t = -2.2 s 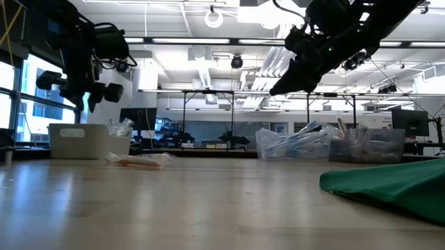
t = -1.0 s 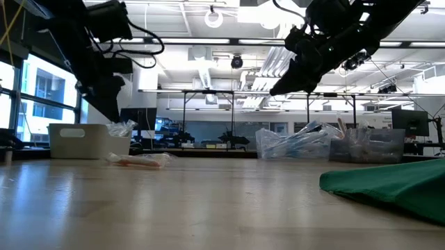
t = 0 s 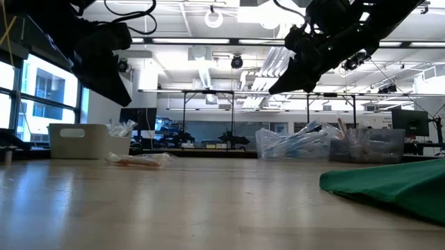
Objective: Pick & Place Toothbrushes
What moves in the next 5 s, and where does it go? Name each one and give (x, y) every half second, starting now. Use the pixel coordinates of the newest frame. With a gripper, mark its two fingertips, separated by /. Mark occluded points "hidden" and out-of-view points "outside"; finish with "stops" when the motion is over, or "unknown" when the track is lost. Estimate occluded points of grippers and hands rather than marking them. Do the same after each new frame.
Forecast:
robot's left gripper: (128, 104)/(130, 102) (127, 104)/(131, 101) (127, 104)/(131, 101) (134, 100)/(137, 96) (138, 112)/(141, 111) (142, 112)/(143, 113) (133, 121)/(132, 122) (120, 148)/(118, 154) (130, 159)/(127, 162) (123, 163)/(119, 162) (119, 162)/(119, 162)

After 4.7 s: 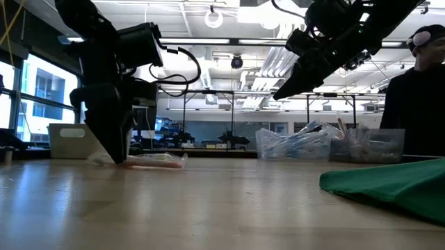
wrapped orange toothbrush: (138, 161) (132, 161) (159, 142) (232, 58) (248, 36) (251, 30) (272, 64) (318, 159) stops
robot's left gripper: (122, 163)/(119, 162) (118, 161)/(118, 161) (143, 140)/(143, 140) (227, 61)/(227, 61) (243, 19)/(243, 19) (243, 21)/(243, 21) (243, 23)/(243, 23) (237, 33)/(237, 33) (234, 38)/(234, 38) stops
robot's right gripper: (274, 98)/(274, 98) (274, 98)/(274, 98) (283, 101)/(283, 101) (287, 82)/(287, 82) (264, 48)/(264, 49) (262, 17)/(260, 27) (261, 20)/(261, 21) (272, 64)/(271, 64) (308, 114)/(308, 114) (318, 146)/(318, 145) (324, 169)/(325, 161)

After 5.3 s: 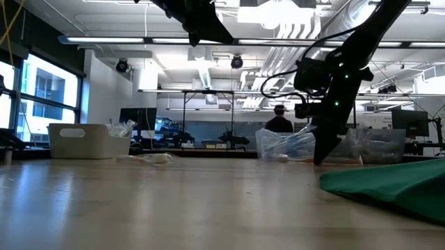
wrapped orange toothbrush: (319, 159) (318, 159) (320, 150) (331, 120) (346, 108) (354, 116) (357, 129) (359, 136) stops
robot's left gripper: (232, 42)/(232, 42) (232, 42)/(232, 42) (232, 42)/(232, 42) (232, 42)/(232, 42) (232, 42)/(232, 42) (226, 49)/(226, 49) (210, 75)/(210, 75) (193, 87)/(193, 87) (159, 63)/(159, 63) (127, 44)/(127, 44) (113, 40)/(113, 40)
robot's right gripper: (323, 171)/(325, 169) (325, 171)/(326, 170) (321, 159)/(321, 159) (329, 119)/(329, 118) (345, 107)/(346, 107) (356, 121)/(357, 121) (360, 131)/(364, 127) (353, 127)/(362, 119) (334, 102)/(343, 97) (285, 65)/(290, 68) (246, 60)/(249, 65)

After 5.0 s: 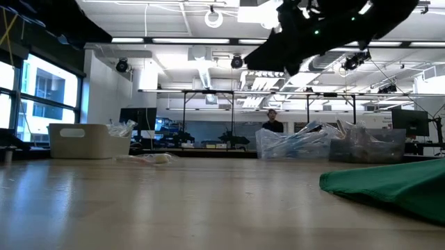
wrapped pink and white toothbrush: (145, 159) (145, 159) (145, 159) (145, 159) (146, 159) (135, 158) (140, 152) (171, 124) (223, 104) (285, 97) (346, 90)
robot's right gripper: (246, 60)/(249, 65) (191, 74)/(196, 76) (160, 119)/(166, 119) (158, 137)/(163, 136) (156, 149)/(162, 147) (164, 160)/(167, 157) (166, 156)/(166, 156) (185, 117)/(185, 117) (248, 89)/(248, 88) (347, 71)/(347, 71) (358, 70)/(358, 70)

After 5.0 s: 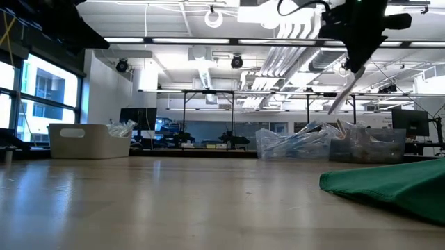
wrapped pink and white toothbrush: (346, 90) (356, 97) (360, 116) (361, 128) stops
robot's left gripper: (110, 46)/(110, 46) (110, 47)/(110, 47) (110, 47)/(110, 47) (110, 47)/(110, 47) (110, 47)/(110, 47) (110, 47)/(110, 47) (110, 47)/(110, 47) (110, 46)/(110, 46) (110, 47)/(110, 47) (112, 44)/(112, 44) (119, 71)/(119, 71)
robot's right gripper: (358, 70)/(358, 70) (362, 79)/(363, 79) (356, 101)/(356, 101) (367, 117)/(367, 117) (357, 117)/(363, 114) (351, 111)/(358, 107) (336, 104)/(343, 101) (331, 103)/(334, 102) (295, 87)/(295, 87) (301, 69)/(301, 69) (305, 71)/(305, 71)

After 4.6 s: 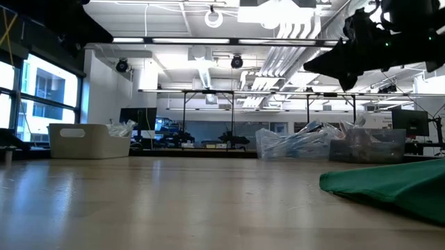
robot's left gripper: (114, 41)/(114, 41) (114, 85)/(114, 85) (52, 101)/(52, 101) outside outside outside outside outside outside outside outside

